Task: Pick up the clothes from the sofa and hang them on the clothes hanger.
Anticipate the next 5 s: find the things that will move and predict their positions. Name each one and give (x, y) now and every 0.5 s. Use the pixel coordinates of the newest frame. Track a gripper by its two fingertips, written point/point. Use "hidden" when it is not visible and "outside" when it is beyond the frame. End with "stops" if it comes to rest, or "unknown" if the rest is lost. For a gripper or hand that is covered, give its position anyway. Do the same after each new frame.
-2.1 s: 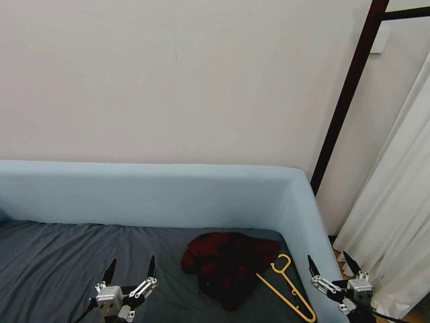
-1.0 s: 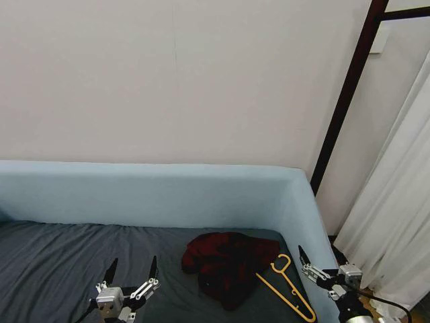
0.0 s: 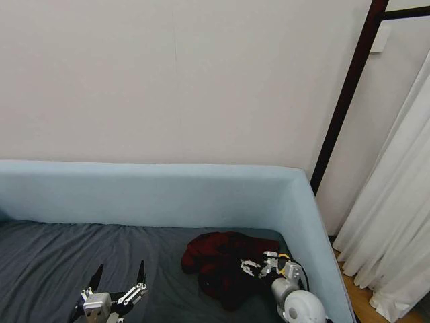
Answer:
dark red shirt: (228, 264) (228, 264) (228, 264) (228, 264) (228, 264) (228, 264) (228, 264) (228, 264) (228, 264) (227, 259) (222, 227)
robot's left gripper: (104, 266)/(139, 262) (100, 268)/(135, 263) (100, 268)/(135, 263) (100, 268)/(135, 263) (98, 268)/(133, 263) (96, 269)/(131, 263) (97, 271)/(132, 264) (96, 271)/(131, 263) (94, 270)/(129, 263) (90, 270)/(126, 262) (84, 274)/(120, 265)
robot's right gripper: (261, 260)/(241, 256) (243, 257)/(227, 267) (251, 252)/(235, 264) (255, 256)/(241, 264) (252, 258)/(248, 260) (250, 260)/(250, 260) (254, 259)/(250, 261) (258, 259)/(245, 265) (252, 262)/(245, 265) (240, 242)/(240, 242) (225, 158)/(225, 158)

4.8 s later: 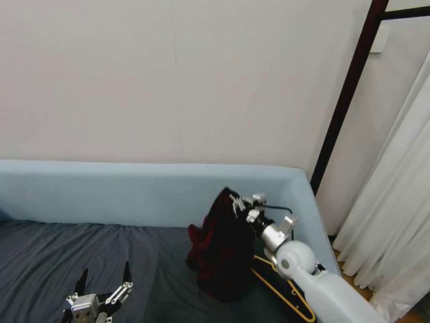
dark red shirt: (224, 250) (219, 192) (220, 173) (218, 248) (220, 242) (219, 255) (218, 268) (216, 273) stops
robot's left gripper: (88, 271)/(124, 263) (80, 275)/(116, 265) (81, 277)/(117, 267) (88, 276)/(122, 267) (83, 274)/(118, 265) (83, 274)/(118, 265) (82, 278)/(118, 269) (83, 276)/(120, 267) (85, 275)/(121, 266) (83, 276)/(119, 267) (81, 276)/(118, 268)
robot's right gripper: (227, 185)/(227, 185) (228, 99)/(228, 99) (213, 96)/(213, 96) (214, 219)/(214, 219) (244, 162)/(244, 162) (225, 150)/(225, 150) (182, 304)/(182, 304) (186, 314)/(180, 320) (229, 279)/(211, 282) (268, 239)/(248, 240) (272, 246)/(253, 245)

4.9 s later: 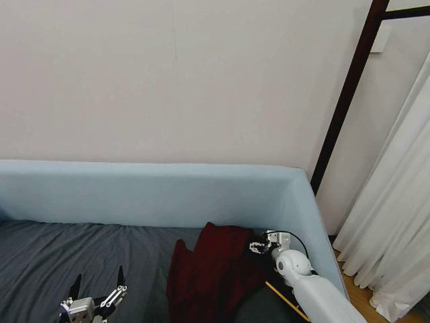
dark red shirt: (214, 275) (214, 275) (212, 273) (209, 271) (216, 236) (233, 199) (221, 251) (215, 273) stops
robot's left gripper: (82, 276)/(118, 268) (83, 276)/(119, 268) (85, 275)/(121, 267) (84, 274)/(120, 266) (81, 272)/(117, 263) (75, 273)/(112, 263) (81, 274)/(117, 265) (84, 274)/(120, 265) (68, 284)/(105, 275) (60, 284)/(97, 274) (65, 282)/(102, 273)
robot's right gripper: (270, 244)/(251, 242) (271, 253)/(256, 253) (265, 254)/(260, 254) (250, 219)/(250, 219) (241, 153)/(241, 153) (221, 98)/(221, 98) (212, 297)/(212, 297) outside (228, 290)/(220, 306) (243, 291)/(222, 298) (241, 301)/(223, 303)

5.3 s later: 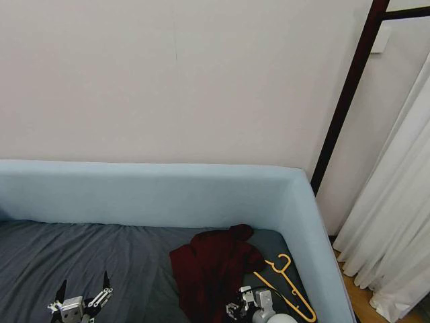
dark red shirt: (215, 273) (216, 254) (217, 236) (218, 217) (202, 253) (194, 284) stops
robot's left gripper: (66, 282)/(102, 273) (66, 283)/(102, 274) (66, 281)/(102, 272) (65, 279)/(102, 269) (60, 280)/(98, 269) (62, 285)/(99, 276) (97, 261)/(128, 269) (112, 254)/(134, 272) (162, 250)/(166, 278) (199, 265)/(192, 292) (207, 283)/(194, 309)
robot's right gripper: (236, 300)/(225, 303) (233, 299)/(232, 299) (222, 250)/(221, 250) (221, 145)/(221, 146) (192, 186)/(192, 186) (207, 303)/(207, 303) (208, 286)/(208, 292) (221, 226)/(213, 245) (251, 185)/(232, 197) (262, 184)/(243, 195) (271, 184)/(251, 195)

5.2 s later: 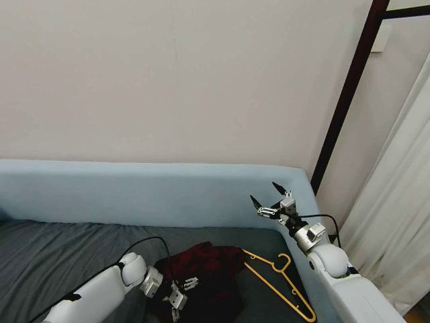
dark red shirt: (196, 284) (196, 284) (196, 284) (196, 283) (196, 283) (196, 281) (196, 281) (196, 281) (196, 281) (196, 280) (208, 271)
robot's left gripper: (207, 293)/(194, 320) (206, 289)/(197, 314) (203, 290)/(199, 305) (202, 292)/(202, 293) (205, 255)/(205, 256) (204, 241)/(204, 241) (204, 237)/(204, 238) (197, 237)/(197, 237) (194, 236)/(194, 237) (195, 234)/(195, 234) (191, 213)/(191, 213)
robot's right gripper: (272, 184)/(253, 196) (272, 187)/(253, 199) (271, 187)/(252, 199) (269, 190)/(250, 202) (267, 214)/(246, 217) (251, 267)/(229, 265) (246, 309)/(222, 303) (228, 320)/(207, 309) outside/(196, 315) (206, 321)/(199, 318) (214, 267)/(214, 267)

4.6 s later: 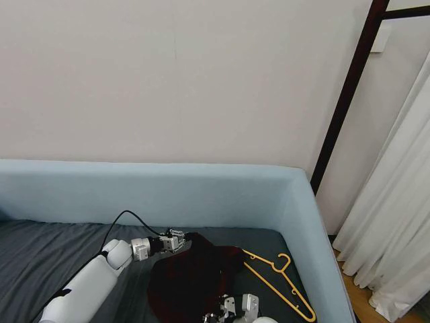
dark red shirt: (196, 280) (212, 269) (218, 207) (205, 231) (192, 254) (192, 269) (199, 278) (204, 285) (204, 287) stops
robot's left gripper: (196, 234)/(196, 234) (187, 208)/(187, 208) (138, 127)/(138, 127) (73, 39)/(73, 39) (116, 103)/(116, 104) (157, 230)/(157, 230) (148, 249)/(148, 249) (163, 250)/(163, 251) (163, 258)/(163, 258) (158, 256)/(159, 256) (157, 252)/(157, 252)
robot's right gripper: (206, 318)/(202, 317) (217, 256)/(217, 256) (240, 169)/(240, 169) (257, 154)/(257, 154) (258, 165)/(258, 166) (260, 254)/(260, 254) (250, 254)/(250, 254) (230, 250)/(228, 252) (269, 258)/(255, 261) (287, 269)/(269, 278) (295, 272)/(276, 278)

